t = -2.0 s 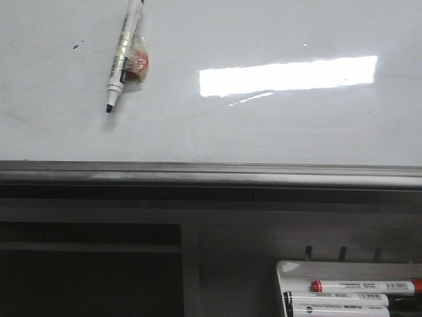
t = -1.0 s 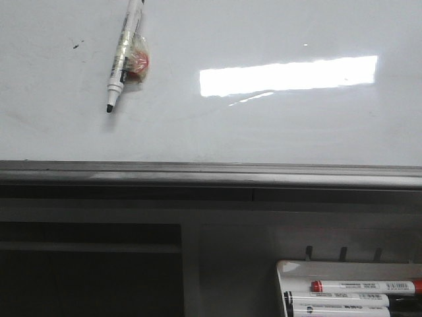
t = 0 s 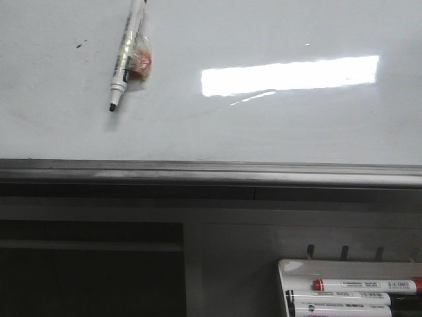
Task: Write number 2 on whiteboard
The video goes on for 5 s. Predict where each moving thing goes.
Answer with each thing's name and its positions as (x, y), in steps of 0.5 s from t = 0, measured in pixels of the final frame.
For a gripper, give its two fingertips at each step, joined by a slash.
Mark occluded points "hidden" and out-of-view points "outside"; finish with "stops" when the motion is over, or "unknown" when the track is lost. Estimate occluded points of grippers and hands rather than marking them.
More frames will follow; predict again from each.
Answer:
white marker with taped red magnet: (125, 50) (128, 52) (138, 46) (150, 14) (144, 3) (127, 5) (140, 1) hidden (242, 1) (258, 28) (285, 58)
black gripper: outside (154, 92)/(113, 97) (141, 90)/(125, 92) (152, 28)/(140, 27) (147, 5)/(137, 3) (131, 9)/(120, 5) outside outside outside outside (203, 43)/(232, 36)

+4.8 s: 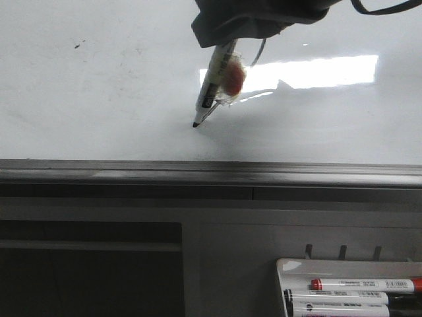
white marker with taped red magnet: (219, 69) (385, 42) hidden hidden hidden hidden hidden hidden (123, 9) (146, 14) (156, 56)
black gripper: (203, 43)/(232, 36) outside outside outside outside outside outside outside (165, 37)/(142, 43) (170, 40)/(148, 48) (177, 38)/(149, 49)

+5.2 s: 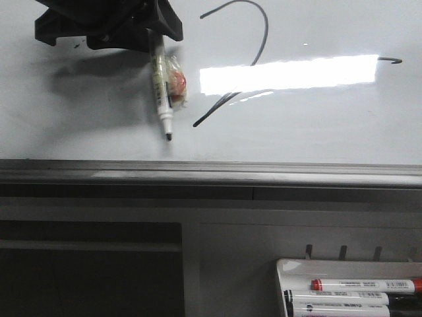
black gripper: (179, 37)/(149, 49) (193, 28)/(144, 48) outside outside outside outside outside outside outside outside outside

